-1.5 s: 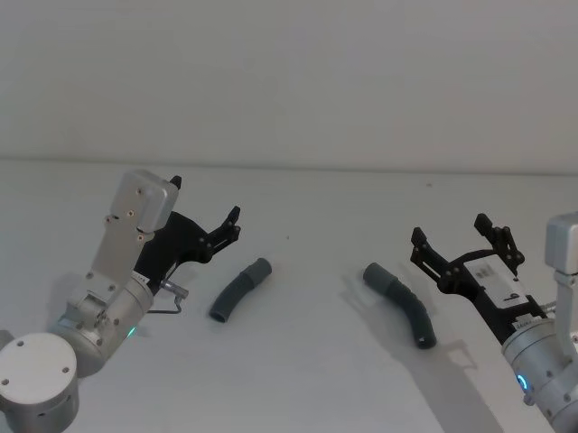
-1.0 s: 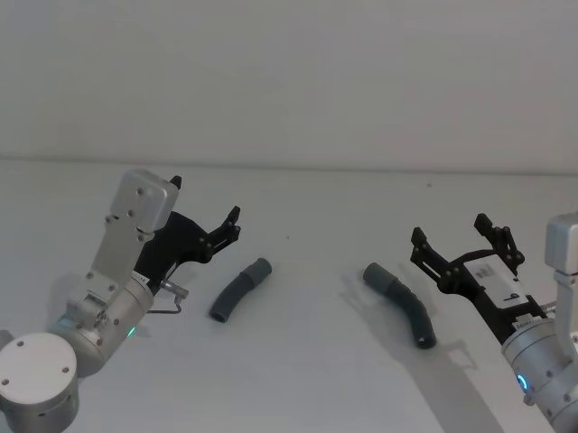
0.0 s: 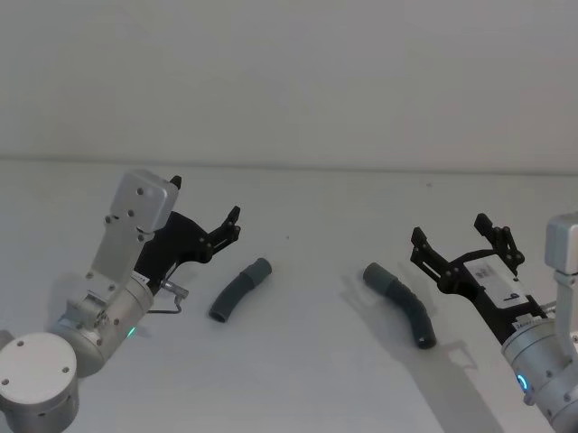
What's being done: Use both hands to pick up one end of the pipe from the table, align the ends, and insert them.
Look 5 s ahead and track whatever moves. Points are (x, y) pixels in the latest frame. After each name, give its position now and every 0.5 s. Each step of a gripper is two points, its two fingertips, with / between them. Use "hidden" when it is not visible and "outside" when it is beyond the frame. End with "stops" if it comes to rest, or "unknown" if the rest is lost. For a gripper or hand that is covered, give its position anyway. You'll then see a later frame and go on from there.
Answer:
gray pipe with white connector: (242, 285) (242, 285) (242, 285) (242, 285) (242, 285) (242, 285) (242, 282) (242, 281) (240, 279) (238, 277) (236, 274)
robot's left gripper: (182, 179)/(238, 211) (182, 179)/(238, 211) (184, 184)/(239, 218) (191, 198)/(241, 236) (201, 209)/(245, 250) (208, 225)/(247, 269) (216, 230)/(255, 273) (224, 236)/(263, 276) (224, 241)/(263, 280) (224, 242)/(262, 279) (233, 250)/(256, 273)

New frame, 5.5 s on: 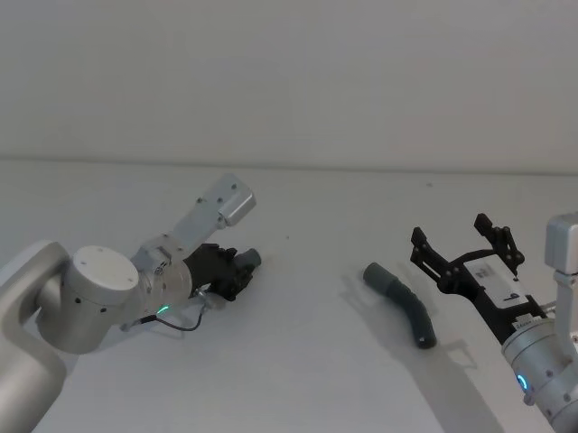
robot's right gripper: (417, 234)/(478, 218) (403, 252)/(461, 231) (386, 284)/(437, 256) (383, 285)/(431, 257) (382, 295)/(427, 267) (380, 302)/(424, 276) (379, 303)/(422, 279) (378, 305)/(421, 281) (378, 306)/(421, 282) (386, 301)/(412, 287) (394, 298)/(406, 291)

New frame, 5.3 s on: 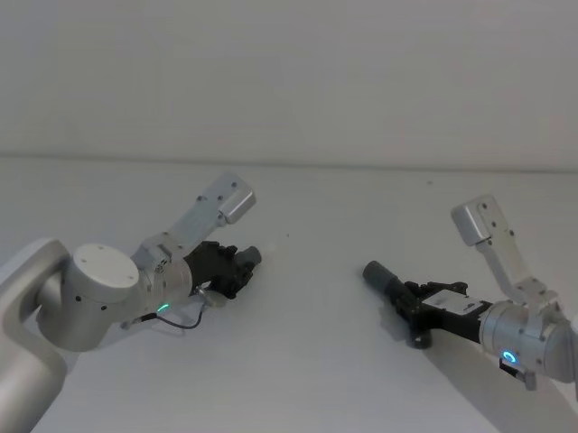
gray pipe with white connector: (234, 270) (251, 250) (269, 230) (278, 220) (277, 226) (282, 233) (293, 236) (297, 239) stops
gray corrugated pipe: (401, 299) (410, 289) (420, 279) (428, 277) (430, 284) (420, 286) (402, 291) (396, 292) (398, 288) (402, 282) (404, 276)
robot's left gripper: (237, 255)/(251, 269) (252, 241)/(265, 256) (273, 207)/(285, 225) (284, 204)/(292, 225) (279, 213)/(283, 236) (287, 219)/(290, 243) (300, 223)/(301, 247) (303, 226)/(305, 250) stops
robot's right gripper: (394, 297)/(406, 291) (399, 284)/(411, 277) (412, 266)/(424, 256) (418, 278)/(427, 265) (428, 287)/(435, 271) (416, 289)/(423, 272) (393, 296)/(399, 279) (388, 296)/(395, 280) (392, 295)/(399, 279) (396, 290)/(403, 274) (398, 284)/(405, 268)

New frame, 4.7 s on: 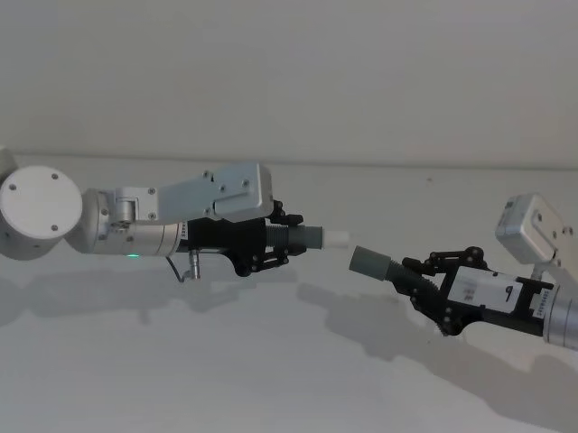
gray pipe with white connector: (296, 237) (299, 239) (305, 241) (311, 244) (312, 248) (309, 248) (304, 249) (301, 249) (298, 247) (293, 242) (292, 242)
robot's left gripper: (302, 229)/(303, 254) (304, 231)/(306, 255) (310, 232)/(312, 257) (317, 234)/(318, 259) (318, 236)/(320, 260) (316, 235)/(318, 260) (310, 235)/(312, 260) (308, 237)/(310, 262) (305, 232)/(307, 257) (298, 227)/(301, 251) (298, 228)/(300, 252)
robot's right gripper: (397, 288)/(404, 272) (399, 282)/(406, 266) (399, 279)/(407, 263) (402, 277)/(409, 261) (401, 274)/(409, 259) (400, 274)/(407, 259) (396, 276)/(404, 261) (392, 278)/(399, 262) stops

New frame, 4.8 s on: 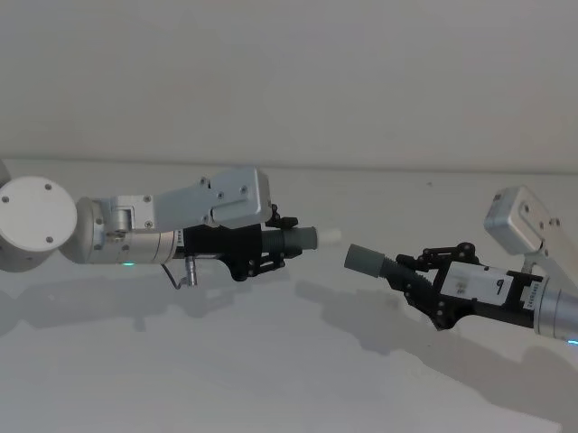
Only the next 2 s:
gray corrugated pipe: (397, 277) (398, 275) (399, 271) (400, 267) (396, 263)
robot's left gripper: (297, 227)/(299, 251) (300, 230)/(302, 255) (303, 233)/(304, 258) (304, 235)/(306, 259) (309, 234)/(312, 258)

